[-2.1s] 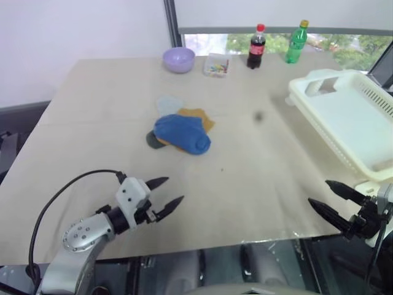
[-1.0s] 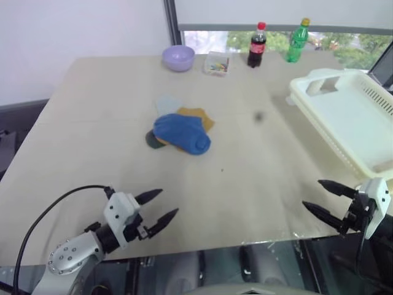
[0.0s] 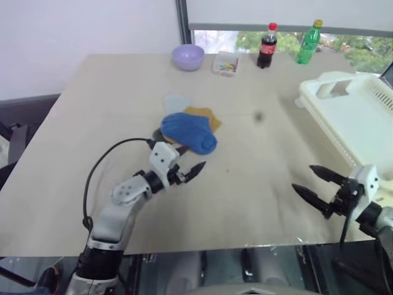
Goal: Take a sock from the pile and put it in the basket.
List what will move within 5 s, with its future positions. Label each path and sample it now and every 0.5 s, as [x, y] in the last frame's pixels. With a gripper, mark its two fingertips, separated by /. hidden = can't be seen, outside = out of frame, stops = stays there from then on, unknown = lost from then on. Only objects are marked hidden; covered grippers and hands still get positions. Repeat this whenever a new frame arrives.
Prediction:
blue sock: [189, 132] [184, 133] [182, 133] [187, 136] [208, 159] [244, 179] [263, 167] [251, 164] [238, 161] stops
left gripper: [189, 147]/[206, 162] [163, 158]/[176, 174] [141, 167]/[155, 186] [132, 169]/[147, 189] [135, 165]/[150, 185] [143, 161]/[156, 181] [149, 158]/[162, 178] [151, 160]/[164, 179] [153, 161]/[165, 180] [173, 154]/[185, 173] [214, 148]/[225, 166]
right gripper: [292, 184]/[309, 166] [231, 158]/[247, 145] [205, 150]/[213, 144] [209, 152]/[212, 150] [235, 172]/[237, 170] [274, 187]/[276, 185] [286, 167]/[288, 165] [254, 165]/[256, 163] [222, 163]/[224, 160] [231, 174]/[242, 161] [243, 177]/[258, 166]

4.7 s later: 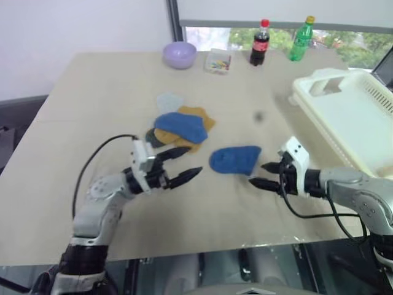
blue sock: [236, 160] [236, 160] [235, 156] [234, 151] [235, 148] [237, 145] [240, 142] [233, 143] [229, 146] stops
left gripper: [191, 148]/[203, 167] [230, 147]/[239, 165] [229, 152]/[239, 168] [228, 156]/[238, 171] [226, 156]/[237, 172] [225, 155]/[236, 171] [225, 154]/[236, 170] [222, 154]/[234, 170] [222, 154]/[234, 170] [218, 150]/[230, 166] [214, 145]/[225, 162]
right gripper: [249, 180]/[261, 166] [239, 176]/[256, 165] [243, 165]/[254, 159] [247, 155]/[253, 152] [247, 148]/[251, 146] [244, 143]/[247, 141] [244, 133]/[247, 131] [241, 136]/[245, 133] [230, 163]/[233, 161] [233, 159]/[235, 156] [235, 154]/[238, 151]

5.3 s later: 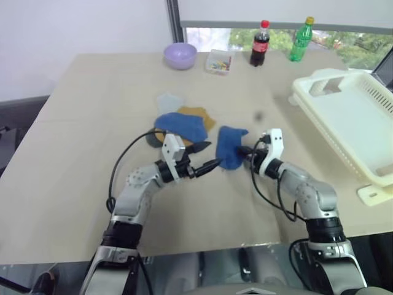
blue sock: [230, 147] [228, 156] [225, 163] [223, 163] [226, 162] [241, 166] [249, 178] [249, 178] [247, 180] [244, 183] [244, 183]
left gripper: [212, 143]/[223, 160] [213, 144]/[224, 162] [214, 146]/[225, 162] [212, 147]/[223, 164] [212, 148]/[223, 164] [215, 151]/[226, 168] [219, 154]/[229, 171] [220, 152]/[230, 170] [219, 152]/[229, 170] [218, 153]/[228, 171] [213, 150]/[224, 168]
right gripper: [237, 151]/[239, 147] [234, 163]/[237, 161] [233, 167]/[236, 165] [241, 144]/[243, 141] [237, 143]/[242, 140] [262, 156]/[266, 153] [273, 177]/[281, 172] [268, 178]/[286, 170] [267, 179]/[278, 173] [268, 183]/[273, 181] [270, 185]/[287, 175]

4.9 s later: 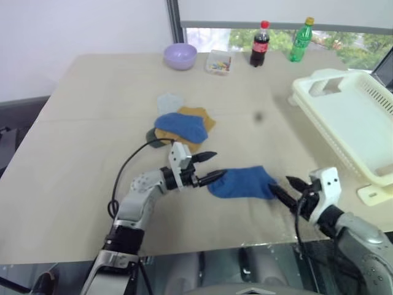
blue sock: [182, 127] [183, 126] [186, 126] [186, 125] [183, 122] [181, 119] [181, 119] [182, 120] [181, 120] [179, 117] [196, 126]
left gripper: [217, 153]/[227, 171] [200, 140]/[214, 155] [194, 130]/[209, 143] [198, 129]/[214, 140] [197, 128]/[207, 133] [196, 124]/[200, 125] [197, 125]/[201, 126] [192, 125]/[203, 129] [188, 122]/[202, 128] [193, 117]/[197, 119] [215, 128]/[219, 130]
right gripper: [268, 184]/[286, 176] [276, 186]/[290, 170] [278, 186]/[292, 167] [279, 184]/[294, 166] [279, 182]/[294, 166] [278, 183]/[293, 167] [278, 183]/[294, 167] [279, 183]/[295, 168] [280, 185]/[296, 169] stops

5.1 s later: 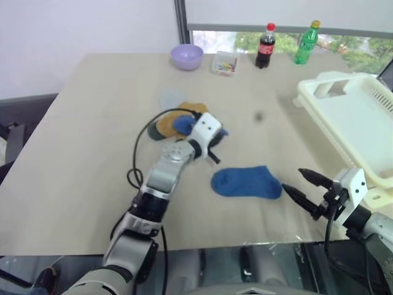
blue sock: [200, 127] [252, 143] [254, 146] [255, 148] [257, 148] [257, 149] [257, 149] [257, 149] [252, 147] [245, 150] [245, 172]
left gripper: [219, 130]/[223, 132] [276, 144]/[278, 146] [254, 131]/[268, 139] [236, 123]/[248, 131] [227, 130]/[239, 138] [225, 129]/[238, 136] [227, 130]/[236, 136] [233, 135]/[235, 138] [229, 135]/[231, 138] [221, 139]/[223, 141] [216, 163]/[218, 166]
right gripper: [282, 184]/[298, 169] [290, 176]/[308, 163] [292, 170]/[311, 162] [280, 160]/[293, 157] [271, 160]/[275, 160] [273, 162]/[276, 161] [274, 163]/[278, 161] [276, 163]/[279, 161] [271, 158]/[274, 155] [262, 157]/[265, 154] [269, 174]/[271, 172]

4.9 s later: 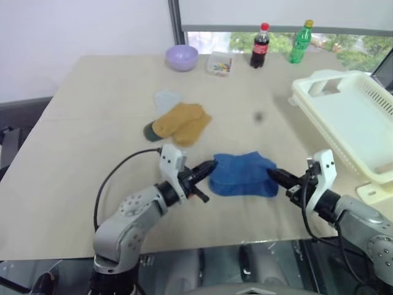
blue sock: [243, 183] [243, 183] [244, 183] [244, 183] [244, 183] [245, 183] [247, 184] [247, 184] [248, 183] [248, 183] [259, 183]
blue sock: [244, 169] [248, 182] [250, 179] [250, 180] [249, 181] [249, 181] [250, 182] [249, 183] [249, 182] [249, 182] [259, 181]
left gripper: [216, 160]/[217, 163] [219, 174]/[221, 177] [221, 170]/[223, 172] [222, 169]/[223, 171] [223, 170]/[224, 172] [221, 173]/[222, 176] [219, 176]/[226, 181] [211, 173]/[231, 182] [218, 177]/[231, 182] [243, 183]/[245, 186] [248, 170]/[250, 173]
right gripper: [267, 171]/[270, 169] [275, 185]/[277, 182] [276, 183]/[278, 180] [275, 187]/[279, 184] [273, 193]/[279, 189] [277, 192]/[288, 183] [255, 183]/[260, 167] [252, 187]/[255, 171] stops

